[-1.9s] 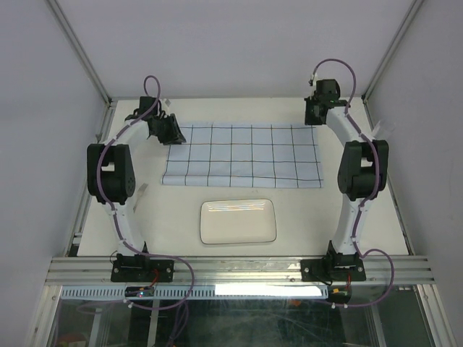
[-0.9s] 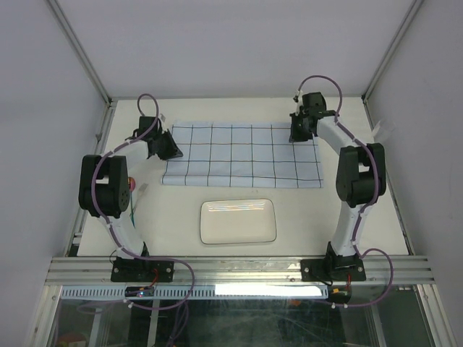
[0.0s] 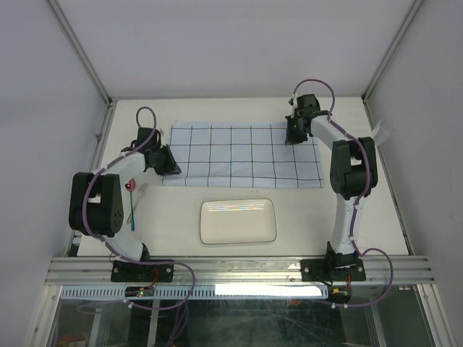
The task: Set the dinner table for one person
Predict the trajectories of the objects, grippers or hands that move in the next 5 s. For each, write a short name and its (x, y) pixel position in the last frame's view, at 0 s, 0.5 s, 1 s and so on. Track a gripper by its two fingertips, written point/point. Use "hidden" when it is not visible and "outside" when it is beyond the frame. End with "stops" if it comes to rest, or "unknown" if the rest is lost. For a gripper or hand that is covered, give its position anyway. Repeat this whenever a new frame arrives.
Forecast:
robot's left gripper: (178, 172)/(180, 171) (177, 127)/(181, 125) (170, 162)/(175, 160) (182, 149)/(186, 147) (191, 153)/(195, 151) (194, 146)/(198, 144) (196, 139)/(199, 137) (197, 135)/(200, 133) (192, 128)/(196, 126) (180, 166)/(185, 164) (161, 170)/(167, 166)
robot's right gripper: (286, 143)/(286, 143) (284, 142)/(284, 142) (274, 147)/(274, 147) (273, 148)/(273, 148) (285, 143)/(285, 143) (289, 139)/(289, 139) (289, 132)/(289, 132) (290, 128)/(290, 128) (290, 128)/(297, 129) (295, 139)/(302, 140) (289, 146)/(294, 147)

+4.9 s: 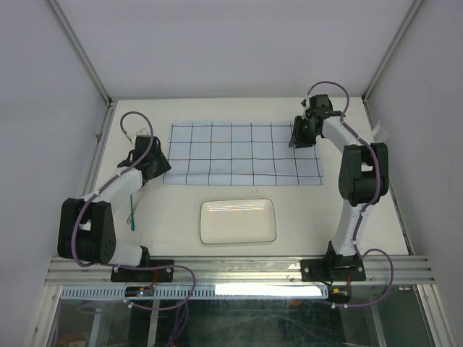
robot's left gripper: (162, 169)/(168, 166) (162, 173)/(168, 170) (164, 172)/(165, 171) (167, 173)/(167, 173) (168, 169)/(169, 169) (167, 178)/(175, 174) (162, 150)/(173, 144) (166, 164)/(177, 159) (156, 171)/(167, 162) (158, 174)/(168, 165) (169, 175)/(176, 166)
robot's right gripper: (290, 145)/(295, 146) (286, 147)/(291, 147) (286, 148)/(291, 149) (287, 148)/(291, 149) (287, 149)/(291, 149) (287, 149)/(291, 150) (286, 147)/(291, 148) (275, 151)/(279, 152) (248, 147)/(252, 148) (222, 152)/(225, 152) (217, 153)/(221, 154)

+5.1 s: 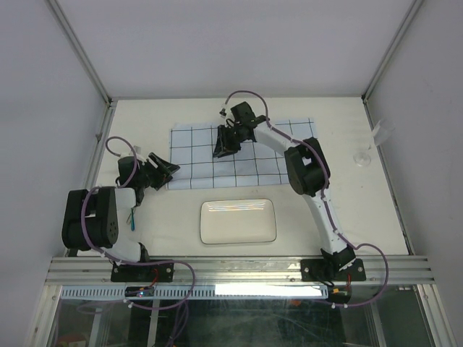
robot's left gripper: (171, 176)/(178, 167) (165, 172)/(173, 163) (160, 175)/(169, 166) (164, 176)/(173, 167) (167, 175)/(175, 166) (169, 180)/(177, 171) (169, 181)/(177, 172) (161, 181)/(171, 173) (168, 180)/(176, 172) stops
robot's right gripper: (214, 156)/(217, 156) (211, 157)/(215, 158) (211, 157)/(215, 157) (210, 156)/(214, 157) (209, 158)/(213, 158) (205, 158)/(209, 158) stops

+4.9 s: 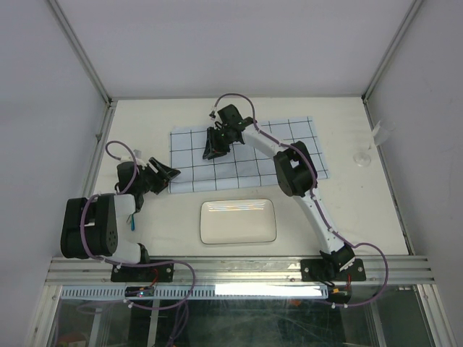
robot's left gripper: (171, 180)/(179, 171) (169, 178)/(177, 170) (170, 184)/(178, 175) (171, 180)/(178, 172) (170, 183)/(178, 175) (171, 189)/(179, 181) (171, 192)/(179, 184) (169, 189)/(177, 182) (167, 178)/(176, 170) (174, 158)/(183, 151) (180, 145)/(186, 139)
robot's right gripper: (204, 158)/(208, 158) (200, 154)/(204, 155) (194, 151)/(197, 151) (193, 152)/(197, 153) (191, 149)/(195, 150) (193, 146)/(197, 147) (194, 144)/(198, 145) (195, 143)/(199, 145) (198, 143)/(202, 144) (218, 140)/(223, 140) (258, 128)/(258, 128)

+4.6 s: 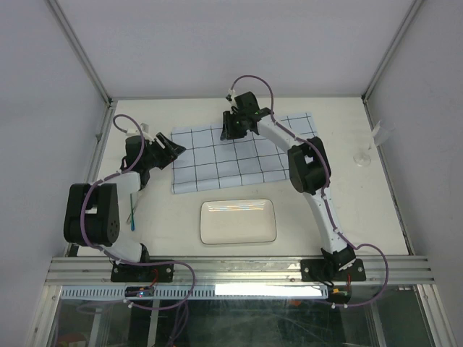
robot's left gripper: (176, 156)/(184, 148) (182, 141)/(184, 139) (184, 133)/(184, 132) (181, 135)/(181, 135) (176, 131)/(176, 131) (172, 127)/(172, 127) (172, 122)/(172, 122) (165, 131)/(165, 131) (160, 134)/(160, 134) (162, 136)/(163, 135) (166, 132)/(166, 132)
robot's right gripper: (222, 139)/(227, 138) (267, 125)/(267, 125) (285, 113)/(285, 113) (289, 116)/(289, 116) (291, 116)/(291, 116) (295, 119)/(295, 119) (303, 125)/(303, 125) (303, 125)/(303, 125) (302, 127)/(302, 127) (294, 114)/(294, 114) (253, 110)/(253, 110)

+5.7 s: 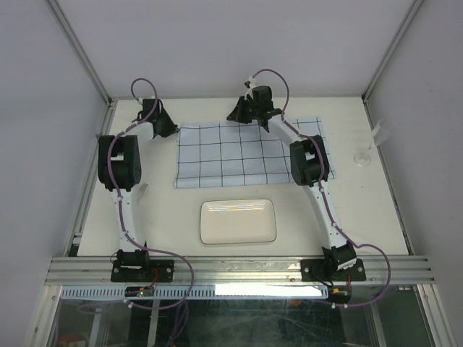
light blue checked cloth placemat: (254, 153) (254, 153) (254, 153) (254, 153) (254, 153) (254, 153) (254, 153) (252, 153) (246, 154) stops
robot's left gripper: (178, 130)/(179, 130) (170, 126)/(170, 126) (192, 132)/(193, 131) (204, 155)/(204, 154) (203, 158)/(204, 158) (195, 158)/(196, 157) (188, 156)/(189, 156) (184, 156)/(185, 155) (176, 155)/(177, 155) (175, 148)/(176, 148) (179, 134)/(180, 134)
robot's right gripper: (228, 118)/(228, 118) (235, 126)/(235, 126) (285, 108)/(285, 108) (315, 123)/(315, 123) (329, 135)/(329, 135) (333, 144)/(333, 144) (334, 149)/(334, 149) (327, 155)/(327, 155) (318, 160)/(318, 160) (319, 157)/(319, 157) (310, 144)/(310, 144)

